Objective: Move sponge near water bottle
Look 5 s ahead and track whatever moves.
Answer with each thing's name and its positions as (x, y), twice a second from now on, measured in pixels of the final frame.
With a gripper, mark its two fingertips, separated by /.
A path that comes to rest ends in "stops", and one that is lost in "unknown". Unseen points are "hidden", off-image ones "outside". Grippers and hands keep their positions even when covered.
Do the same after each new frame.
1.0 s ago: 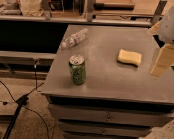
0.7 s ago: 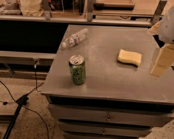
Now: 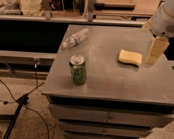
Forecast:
robot gripper with tan fingers: (147, 66)/(142, 28) (143, 59)/(139, 28) (141, 57)/(137, 29) (139, 60)/(137, 33) (138, 67)/(137, 43) (136, 71)/(136, 46) (133, 72)/(133, 49) (130, 72)/(131, 50) (129, 71)/(129, 52) (129, 67)/(130, 54) (129, 62)/(129, 51)

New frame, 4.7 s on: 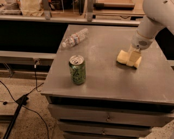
yellow sponge: (129, 59) (128, 54) (128, 49) (126, 45) (117, 44) (109, 41) (102, 39) (97, 39) (96, 39) (96, 42) (96, 45)
robot gripper with tan fingers: (129, 65)/(130, 54) (129, 60)/(129, 50) (128, 55)/(128, 45) (127, 52)/(127, 42) (117, 50)/(119, 40) (107, 47)/(111, 38) (100, 45)/(104, 36) (95, 44)/(99, 36) (94, 44)/(98, 36) (91, 47)/(97, 35) (94, 50)/(101, 34)

